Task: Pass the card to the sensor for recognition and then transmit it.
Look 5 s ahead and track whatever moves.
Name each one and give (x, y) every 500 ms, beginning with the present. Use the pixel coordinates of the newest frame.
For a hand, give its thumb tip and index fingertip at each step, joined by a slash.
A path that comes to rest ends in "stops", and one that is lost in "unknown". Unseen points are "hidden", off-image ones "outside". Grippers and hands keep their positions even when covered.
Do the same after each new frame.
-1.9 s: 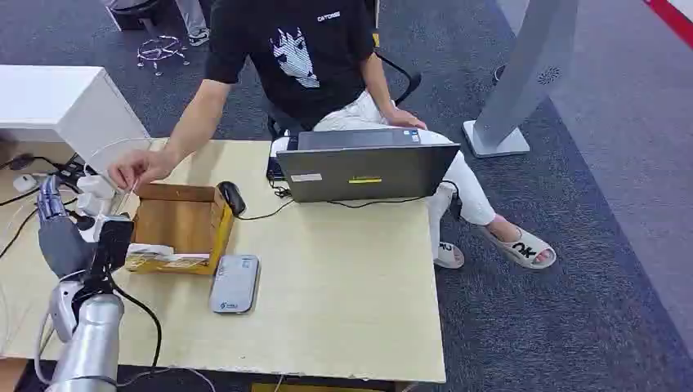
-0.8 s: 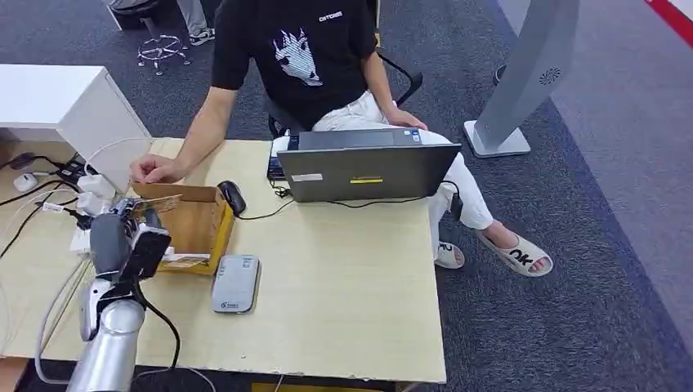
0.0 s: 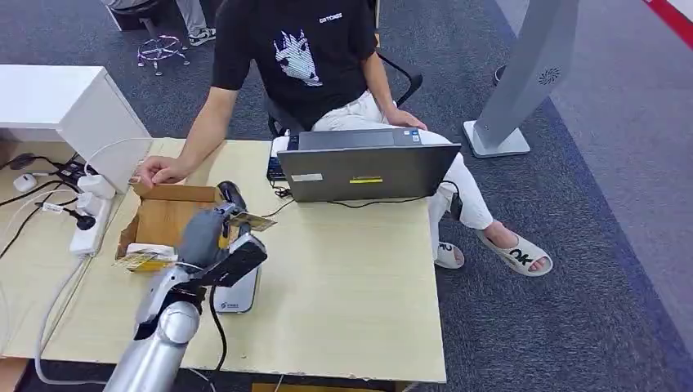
gold printed card: (253, 222) (254, 232) (251, 237) (254, 260) (236, 278) (215, 271) (219, 265) (222, 259) (229, 246) (190, 191) (139, 127)
gold printed card: hidden (183, 262) (183, 262) (183, 262) (183, 262) hidden hidden (195, 247) hidden hidden (193, 251)
robot hand: (245, 225)/(237, 211) (250, 235)/(247, 220) (247, 240)/(245, 224) (250, 263)/(250, 248) (230, 283)/(231, 269) (209, 276)/(207, 261) (215, 270)/(213, 256) (222, 264)/(220, 251) (224, 249)/(220, 235) (183, 197)/(181, 185) (134, 157)/(102, 115)
human hand on the left: (154, 180)/(148, 185) (154, 180)/(148, 185) (154, 180)/(149, 185) (154, 180)/(149, 185) (154, 180)/(149, 185) (154, 180)/(149, 185) (154, 180)/(150, 185) (155, 180)/(150, 185) (162, 165)/(157, 170) (162, 176)/(180, 205) (140, 129)/(143, 147)

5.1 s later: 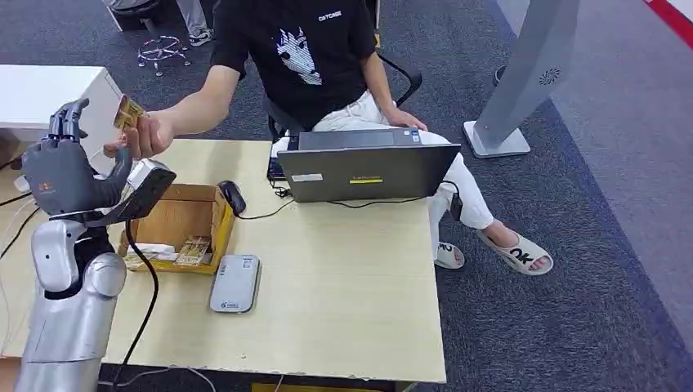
gold printed card: (129, 114) (159, 135) (189, 155) (213, 172) stops
gold printed card: (193, 251) (192, 254) (190, 257) (187, 258) (177, 254) (175, 258) stops
robot hand: (125, 151)/(84, 101) (143, 193)/(95, 141) (162, 235)/(105, 180) (178, 271)/(120, 213) (176, 282)/(148, 214) (168, 279)/(139, 214) (164, 275)/(138, 217) (167, 272)/(159, 232) (165, 262)/(162, 234) (166, 263)/(166, 240) (165, 258)/(167, 248)
human hand on the left: (134, 116)/(132, 130) (155, 163)/(148, 179) (175, 211)/(164, 228) (187, 248)/(174, 265) (167, 244)/(164, 256) (162, 230)/(152, 247) (134, 170)/(127, 179) (151, 178)/(142, 192) stops

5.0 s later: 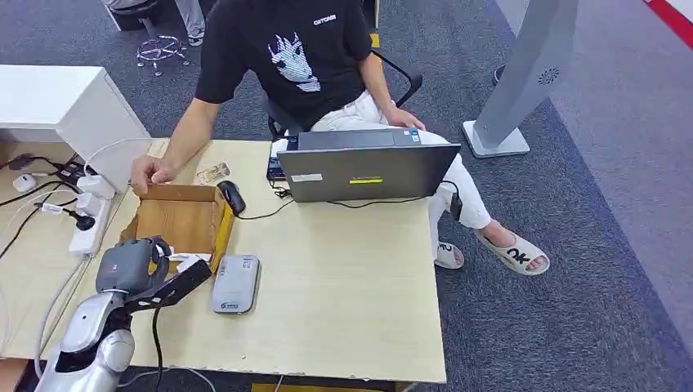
robot hand: (165, 258)/(167, 248) (158, 242)/(161, 233) (149, 224)/(151, 215) (152, 230)/(143, 193) (155, 251)/(133, 183) (156, 255)/(142, 198) (159, 250)/(157, 223) (159, 269)/(149, 237) (157, 284)/(157, 258) (158, 277)/(159, 248) (161, 272)/(163, 241)

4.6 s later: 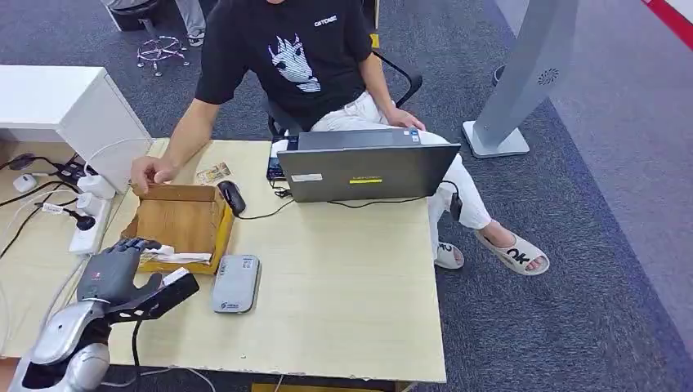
gold printed card: (173, 259) (174, 258) (174, 256) (175, 255) (176, 255) (177, 253) (172, 234) (152, 181) (147, 153) (179, 134) (207, 157)
robot hand: (158, 275)/(159, 245) (162, 271)/(164, 240) (166, 267)/(168, 235) (168, 263)/(171, 235) (167, 260)/(170, 242) (166, 255)/(168, 245) (157, 235)/(158, 226) (130, 193)/(129, 183) (125, 164)/(123, 155) (145, 188)/(110, 120) (146, 212)/(97, 126)
human hand on the left: (155, 179)/(145, 192) (155, 179)/(145, 192) (156, 179)/(145, 192) (156, 179)/(145, 192) (155, 179)/(145, 192) (155, 179)/(145, 192) (153, 176)/(143, 188) (135, 161)/(125, 172) (140, 146)/(130, 159) (170, 132)/(176, 144) (196, 151)/(197, 162)

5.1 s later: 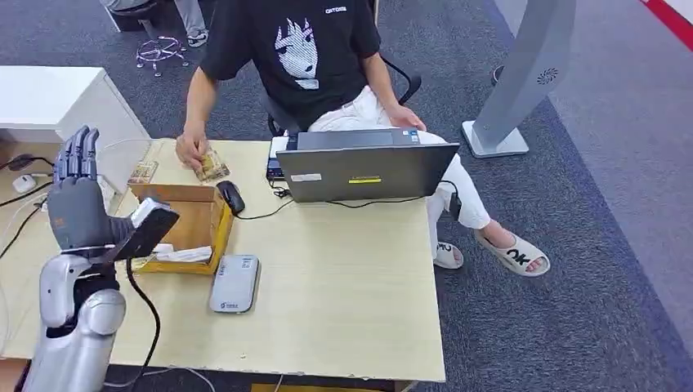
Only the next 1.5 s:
gold printed card: (212, 164) (217, 165) (222, 166) (226, 167)
human hand on the left: (201, 157)/(199, 168) (201, 148)/(203, 156) (200, 138)/(206, 143) (199, 129)/(210, 131)
human hand on the right: (401, 125)/(419, 128) (405, 127)/(422, 133) (409, 130)/(425, 139) (413, 132)/(428, 144)

